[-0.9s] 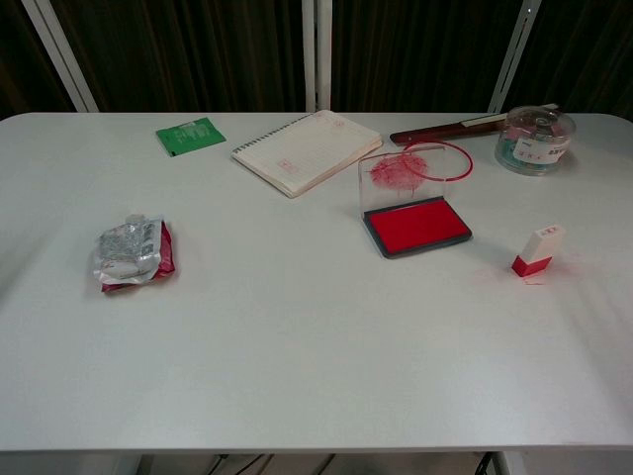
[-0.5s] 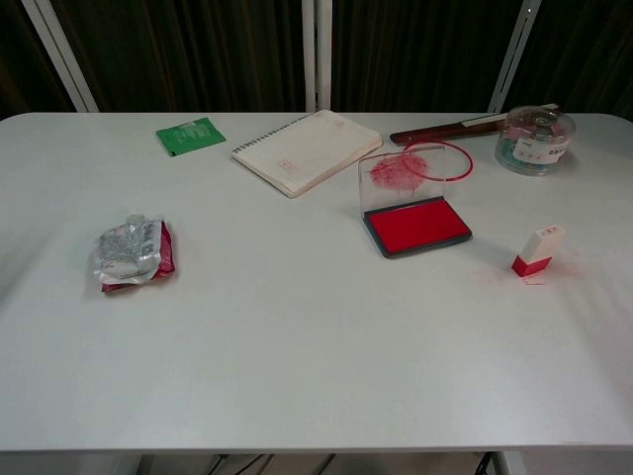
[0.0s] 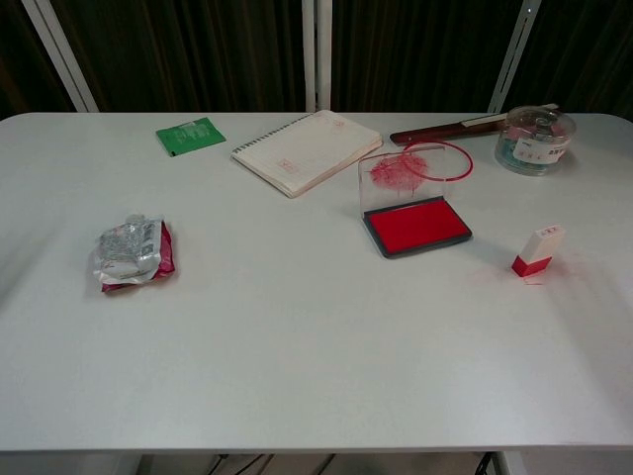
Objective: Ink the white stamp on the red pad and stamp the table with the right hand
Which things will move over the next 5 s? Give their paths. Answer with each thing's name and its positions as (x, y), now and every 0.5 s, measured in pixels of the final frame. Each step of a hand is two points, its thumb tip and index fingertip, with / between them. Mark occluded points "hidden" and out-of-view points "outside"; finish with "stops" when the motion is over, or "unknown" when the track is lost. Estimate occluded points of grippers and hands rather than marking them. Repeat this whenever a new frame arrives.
white stamp with red base: (538, 250) (538, 250) (538, 250) (538, 250) (538, 250) (537, 250) (534, 248) (522, 210) (480, 198) (452, 203) (446, 209)
right robot hand: outside (615, 230)/(570, 167) (586, 245)/(543, 189) (560, 244)/(519, 205) (549, 249)/(522, 222) (542, 250)/(526, 233) (538, 249)/(527, 235) (527, 210)/(518, 196) (482, 197)/(473, 183) (453, 201)/(444, 188) (446, 207)/(437, 194)

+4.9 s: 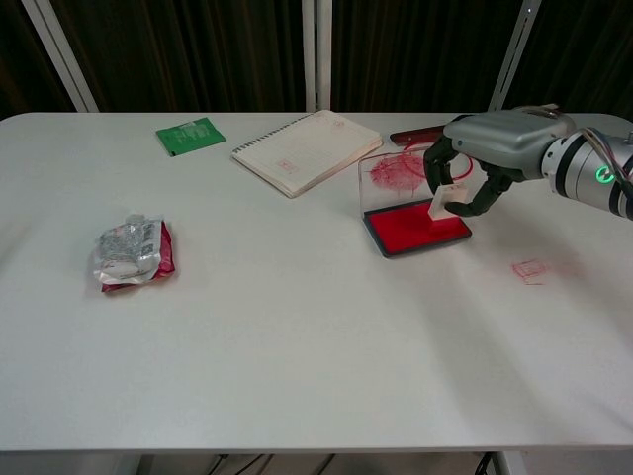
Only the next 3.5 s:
white stamp with red base: (446, 208) (443, 211) (456, 185) (509, 202) (535, 239) (532, 253) stops
right robot hand: (446, 206)/(437, 193) (443, 210)/(434, 197) (458, 183)/(449, 169) (513, 201)/(503, 187) (539, 239)/(529, 225) (535, 253)/(526, 239) (533, 251)/(519, 238) (569, 254)/(518, 169)

